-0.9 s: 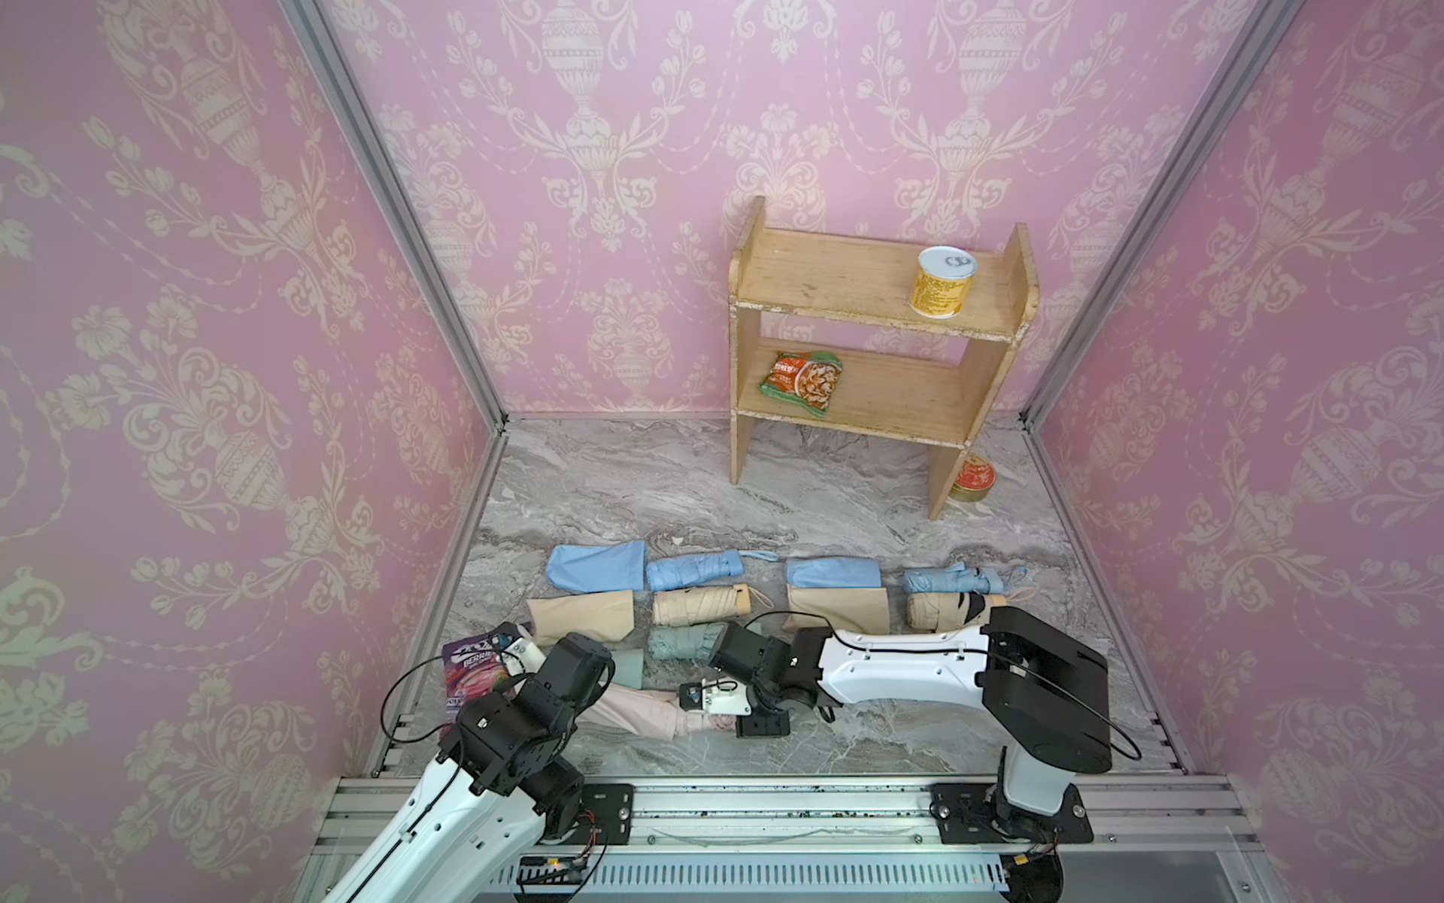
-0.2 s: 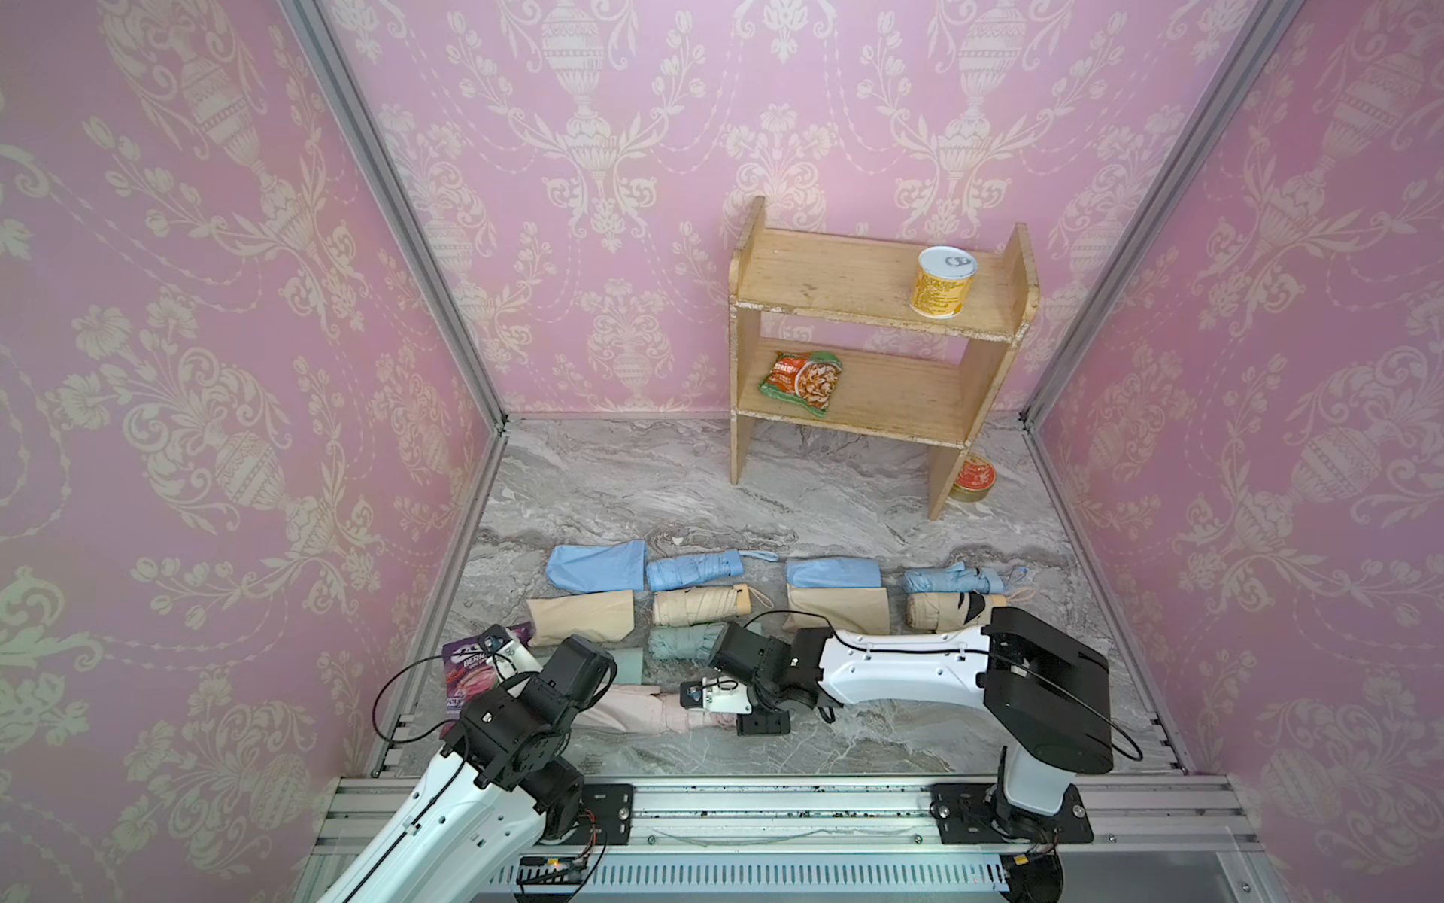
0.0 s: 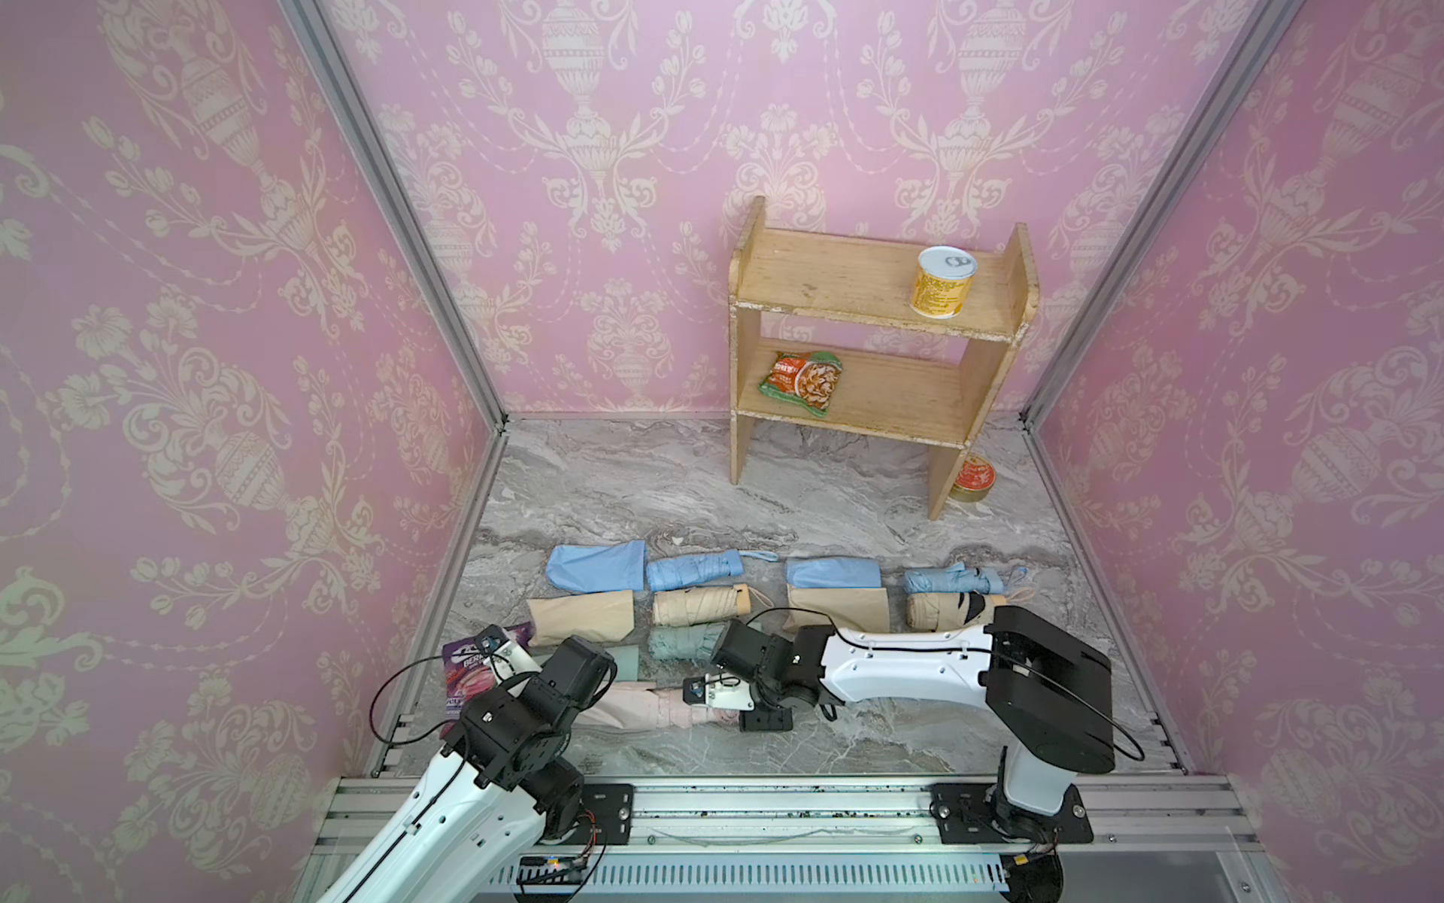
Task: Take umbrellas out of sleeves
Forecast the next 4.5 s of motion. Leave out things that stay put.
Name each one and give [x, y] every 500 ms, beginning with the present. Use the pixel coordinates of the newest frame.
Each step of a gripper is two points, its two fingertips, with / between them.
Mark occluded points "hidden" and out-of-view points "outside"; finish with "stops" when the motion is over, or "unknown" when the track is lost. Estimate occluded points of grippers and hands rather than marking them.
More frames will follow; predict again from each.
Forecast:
robot's left gripper: [541, 683]/[542, 683] [533, 679]/[533, 679] [523, 679]/[530, 673] [494, 689]/[536, 651] [487, 608]/[552, 568] [530, 544]/[599, 529] [525, 555]/[587, 542] [549, 559]/[605, 551] [538, 549]/[594, 541] [545, 547]/[599, 540]
robot's right gripper: [747, 719]/[745, 683] [755, 712]/[754, 676] [758, 710]/[757, 674] [756, 722]/[756, 665] [722, 698]/[729, 626] [800, 564]/[846, 523] [926, 540]/[988, 543] [917, 540]/[975, 540] stops

